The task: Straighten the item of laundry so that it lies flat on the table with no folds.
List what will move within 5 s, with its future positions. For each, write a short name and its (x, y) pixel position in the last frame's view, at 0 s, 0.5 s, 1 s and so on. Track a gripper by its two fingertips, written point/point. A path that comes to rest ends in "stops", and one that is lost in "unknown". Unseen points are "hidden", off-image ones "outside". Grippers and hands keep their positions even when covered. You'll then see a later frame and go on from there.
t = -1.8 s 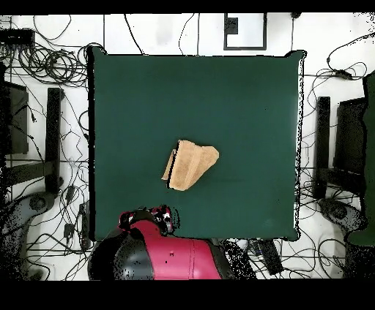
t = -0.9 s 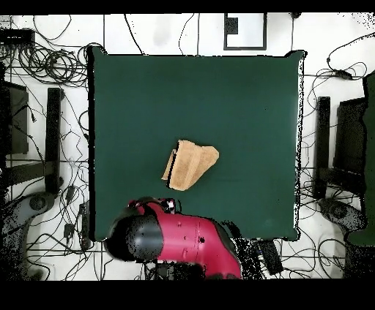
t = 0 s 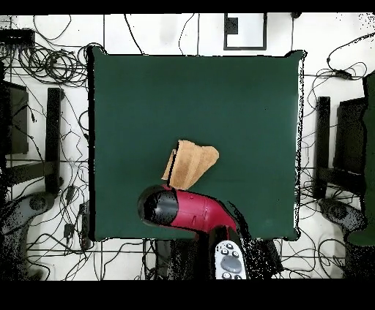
robot gripper: (171, 194)/(183, 198) (174, 199)/(186, 204) (175, 197)/(187, 201) (172, 191)/(183, 196) (168, 183)/(179, 189) (179, 173)/(189, 180) (173, 173)/(183, 180) (169, 173)/(180, 180) (170, 171)/(181, 178) (172, 169)/(183, 176) (173, 167)/(184, 174)

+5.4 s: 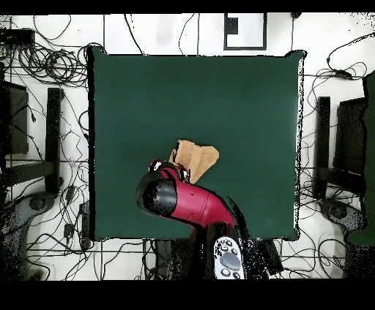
robot gripper: (171, 169)/(181, 176) (171, 174)/(182, 181) (175, 177)/(185, 183) (175, 178)/(185, 184) (174, 178)/(185, 185) (174, 179)/(185, 185) (172, 181)/(183, 187) (170, 182)/(180, 188) (170, 182)/(181, 188) (174, 182)/(182, 187) (177, 182)/(181, 185)

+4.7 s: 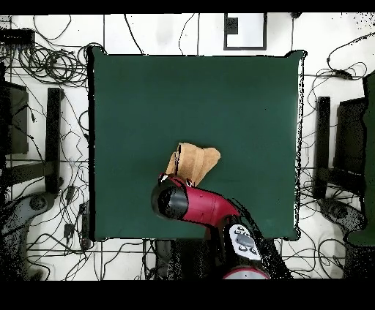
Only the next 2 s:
tan towel: (189, 166) (189, 166) (185, 167) (182, 168) (180, 168)
robot gripper: (176, 182)/(182, 186) (178, 182)/(180, 184) (175, 180)/(177, 182) (177, 178)/(179, 179) (180, 175)/(183, 177)

